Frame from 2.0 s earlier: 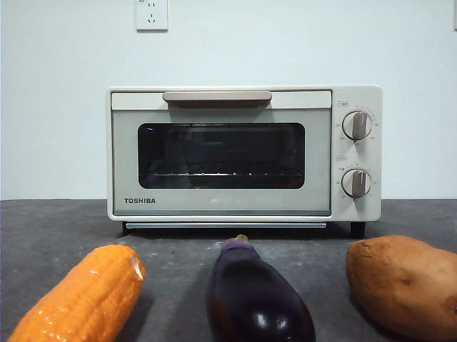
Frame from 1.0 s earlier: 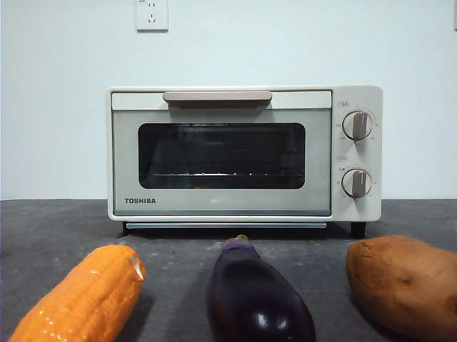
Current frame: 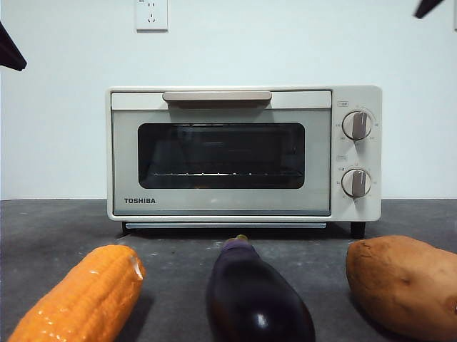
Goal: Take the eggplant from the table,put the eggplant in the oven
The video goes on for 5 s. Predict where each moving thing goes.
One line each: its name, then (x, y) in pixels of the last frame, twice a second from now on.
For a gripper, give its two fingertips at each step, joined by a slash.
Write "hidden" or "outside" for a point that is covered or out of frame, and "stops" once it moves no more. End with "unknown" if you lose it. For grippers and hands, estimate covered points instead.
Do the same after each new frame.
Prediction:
purple eggplant: (257, 299) (257, 299) (259, 294) (315, 175) hidden hidden hidden hidden hidden (319, 53) (237, 130)
oven door with glass window: (221, 153) (221, 153) (221, 153) (221, 153) (221, 153) (221, 153) (219, 172) (215, 223) (215, 228) stops
left gripper: (23, 69)/(26, 64) (26, 69)/(30, 63) (27, 69)/(30, 63) (38, 64)/(42, 59) (115, 48)/(118, 44) (192, 71)/(196, 67) (203, 100)/(209, 98) (201, 100)/(208, 98) (140, 88)/(146, 85) (43, 136)/(48, 132) (6, 169)/(10, 164)
right gripper: (417, 17)/(456, 68) (250, 98)/(321, 147) (192, 259)/(281, 259) (219, 185)/(283, 170) outside outside outside outside outside outside (206, 147)/(218, 133)

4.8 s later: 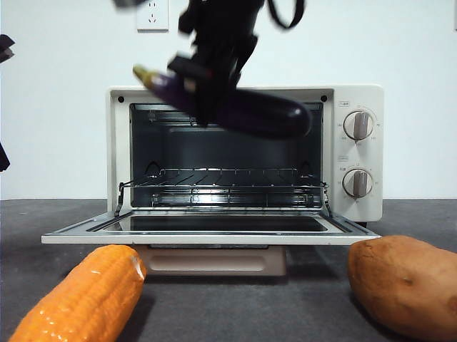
purple eggplant: (232, 108) (243, 157) (242, 160) (241, 163) (241, 163) (241, 163) (241, 162) (244, 151) (242, 155) stops
oven door with glass window: (215, 228) (215, 228) (215, 228) (215, 228) (215, 228) (215, 228) (216, 225) (222, 188) (223, 155) stops
left gripper: (5, 170)/(9, 165) (7, 169)/(12, 163) (8, 173)/(13, 168) (10, 181)/(15, 176) (36, 243)/(42, 238) (57, 265)/(62, 259) (66, 264)/(72, 258) (94, 218)/(98, 212) (128, 114)/(130, 109) (101, 58)/(104, 53) (21, 87)/(25, 82)
right gripper: (202, 126)/(216, 113) (210, 172)/(220, 158) (208, 174)/(210, 158) (206, 169)/(200, 153) (196, 83)/(201, 72) outside outside outside outside (381, 56)/(456, 82) (421, 104)/(456, 129)

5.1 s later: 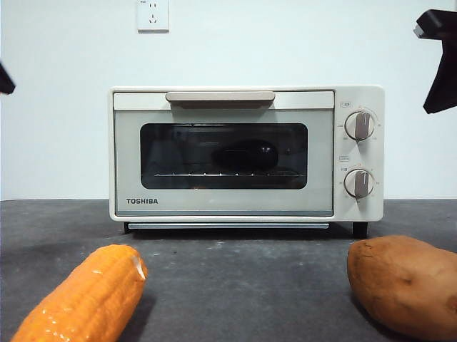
left gripper: (10, 93)/(14, 87) (4, 101)/(7, 96) outside outside outside outside outside outside outside outside outside
right gripper: (426, 111)/(456, 135) (422, 105)/(456, 131) (421, 103)/(456, 130) (421, 103)/(456, 130) (419, 103)/(456, 129) (420, 102)/(456, 128) outside outside outside outside outside

